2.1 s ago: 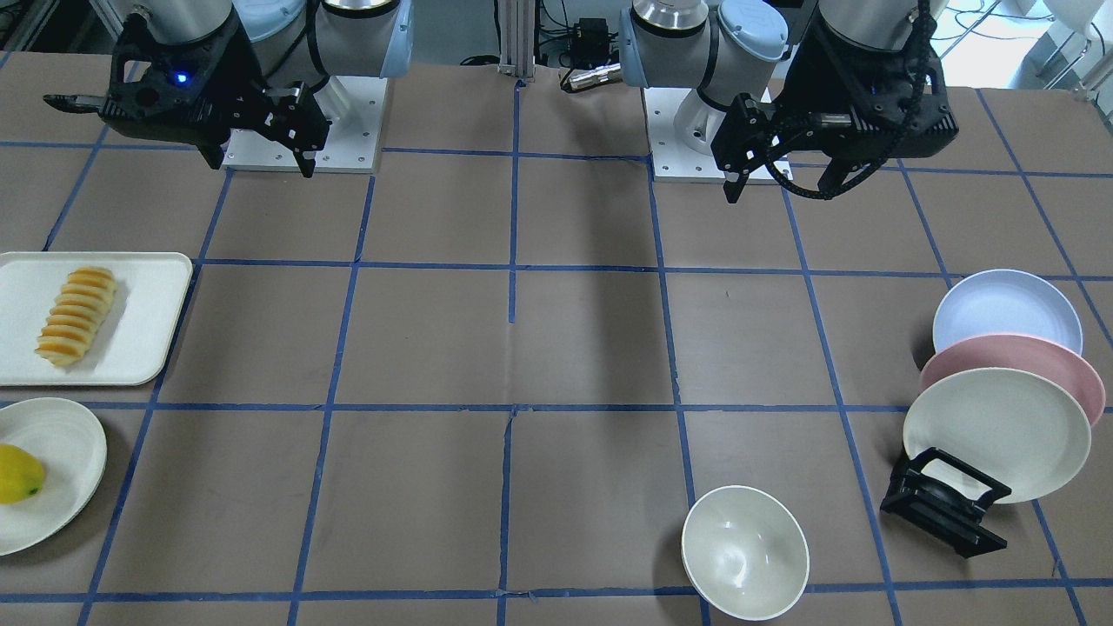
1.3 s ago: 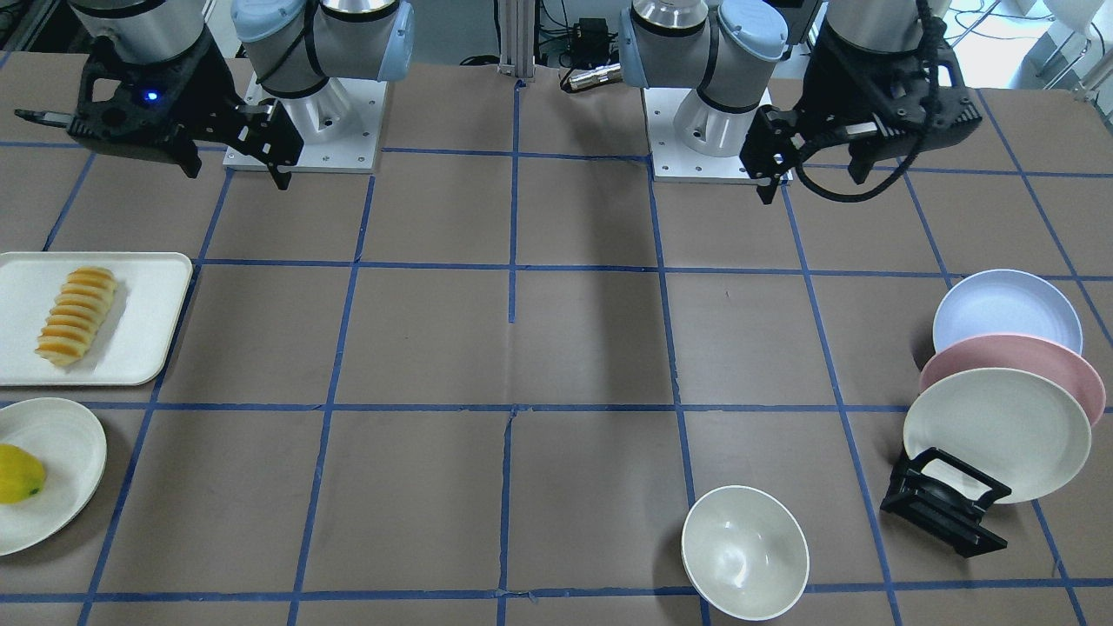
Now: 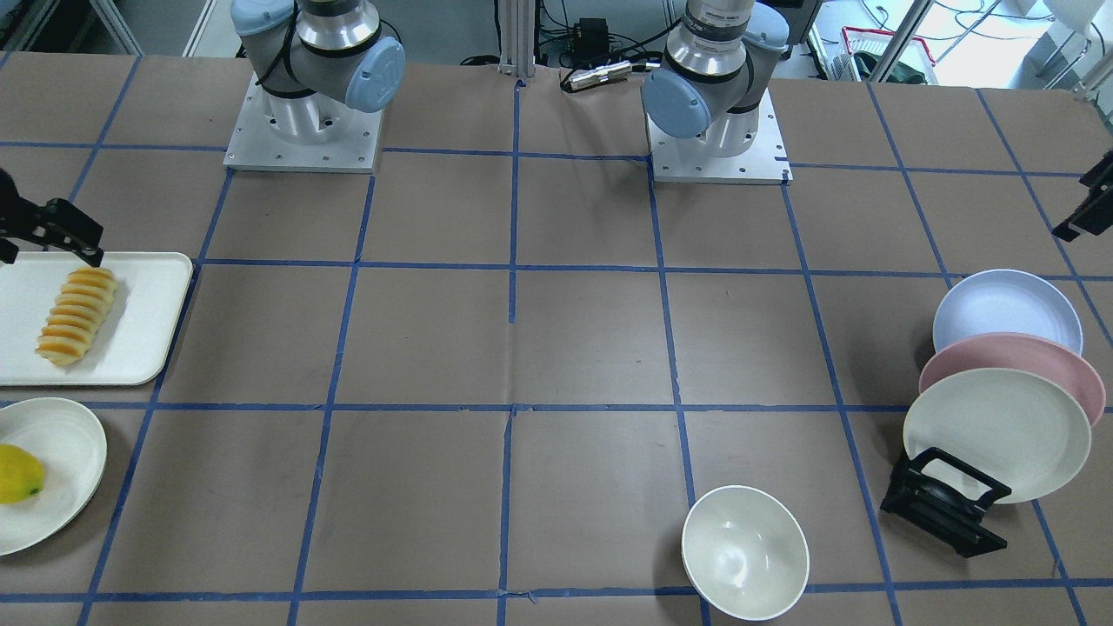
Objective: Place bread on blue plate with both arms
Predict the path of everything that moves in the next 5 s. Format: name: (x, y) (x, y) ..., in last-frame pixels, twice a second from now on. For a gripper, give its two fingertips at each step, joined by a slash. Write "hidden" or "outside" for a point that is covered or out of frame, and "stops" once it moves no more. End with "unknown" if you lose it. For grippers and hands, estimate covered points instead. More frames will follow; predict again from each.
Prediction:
striped bread loaf: (77, 315) (77, 315) (77, 315) (77, 315) (77, 314) (79, 313) (81, 311) (89, 300) (97, 288) (123, 280) (178, 282)
robot's left gripper: (1084, 197)/(1062, 243) (1077, 239)/(1057, 280) (1068, 262)/(1049, 300) (1056, 266)/(1036, 301) (1055, 271)/(1034, 305) (1045, 283)/(1035, 298) (1045, 291)/(1045, 291) (1056, 295)/(1056, 295) (1065, 268)/(1065, 268) (1073, 255)/(1073, 255) (1074, 274)/(1061, 292)
robot's right gripper: (80, 270)/(1, 269) (35, 316)/outside (59, 336)/outside (80, 330)/(15, 329) (91, 326)/(28, 323) (99, 330)/(40, 326) (89, 328)/(65, 326) (71, 305)/(61, 304) (72, 291)/(64, 290) (129, 301)/(121, 299) (192, 298)/(183, 297)

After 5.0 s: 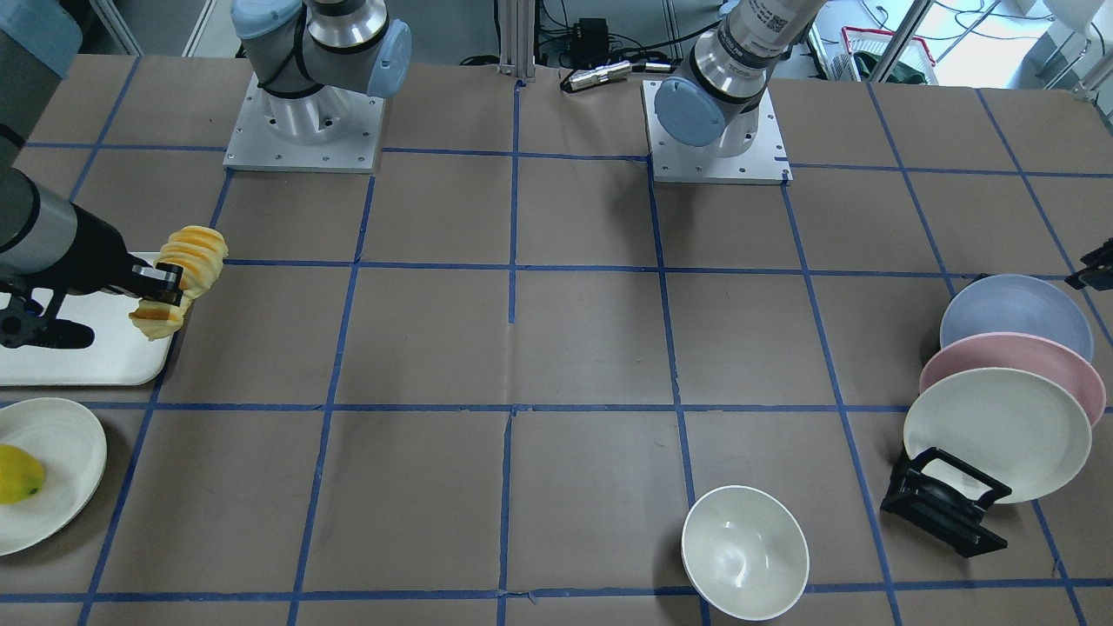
striped bread loaf: (179, 282) (193, 281) (202, 280) (203, 280) (206, 280) (235, 277) (263, 275) (292, 273) (336, 280) (385, 301) (437, 330)
blue plate: (1017, 329) (1017, 329) (1022, 325) (1034, 314) (1032, 306) (906, 317) (781, 329) (656, 342) (546, 367) (506, 378) (504, 381)
robot's left gripper: (1073, 275)/(1060, 292) (1060, 285)/(1048, 301) (1055, 290)/(1052, 294) (1064, 286)/(1064, 286) (1093, 260)/(1093, 260) (1047, 202)/(1047, 202) (897, 231)/(897, 231) (721, 329)/(721, 329) (594, 364)/(594, 364) (579, 365)/(572, 365) (648, 370)/(587, 370)
robot's right gripper: (192, 298)/(184, 297) (200, 297)/(192, 296) (202, 297)/(194, 295) (202, 296)/(194, 295) (203, 296)/(195, 295) (229, 295)/(221, 294) (271, 293)/(262, 292) (293, 292)/(285, 290) (332, 294)/(324, 293) (398, 316)/(390, 315) (462, 356)/(454, 355)

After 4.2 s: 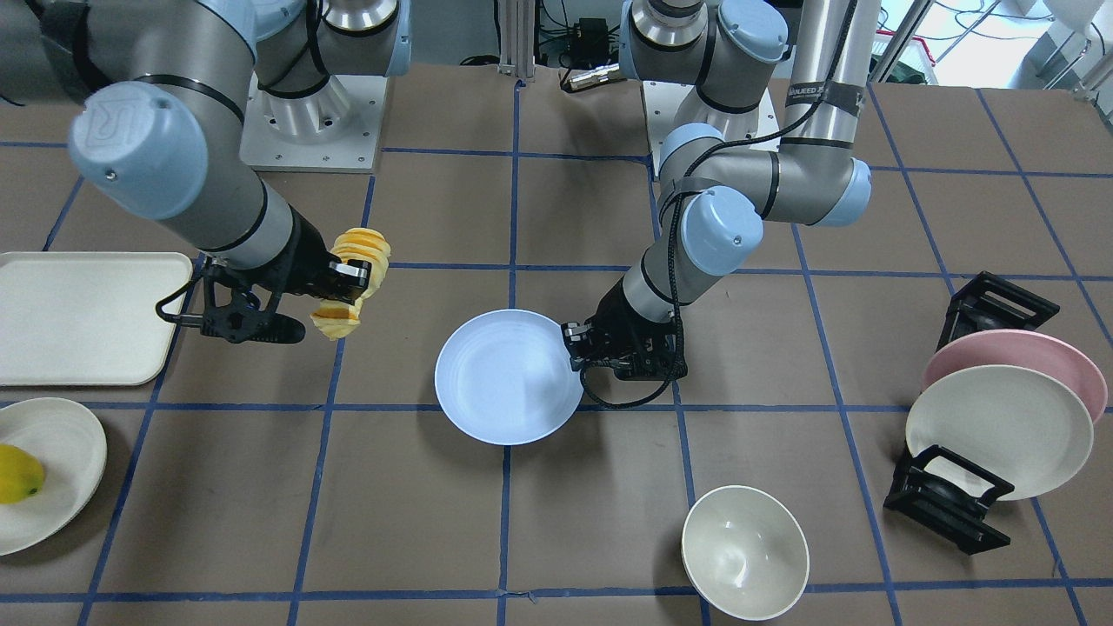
striped bread loaf: (351, 282) (403, 311) (455, 340) (506, 369) (515, 374) (522, 378) stops
robot's left gripper: (578, 365)/(578, 365) (599, 370)/(567, 369) (678, 357)/(612, 356) (778, 281)/(698, 273) (826, 228)/(743, 222) (815, 237)/(732, 232) (811, 250)/(725, 244) stops
robot's right gripper: (351, 299)/(342, 298) (424, 330)/(416, 330) (478, 368)/(470, 368) (509, 383)/(502, 383) (521, 377)/(502, 377) (538, 374)/(478, 374) (508, 369)/(442, 367) (404, 334)/(331, 320) (346, 302)/(272, 283) (325, 286)/(249, 266) (299, 260)/(219, 240)

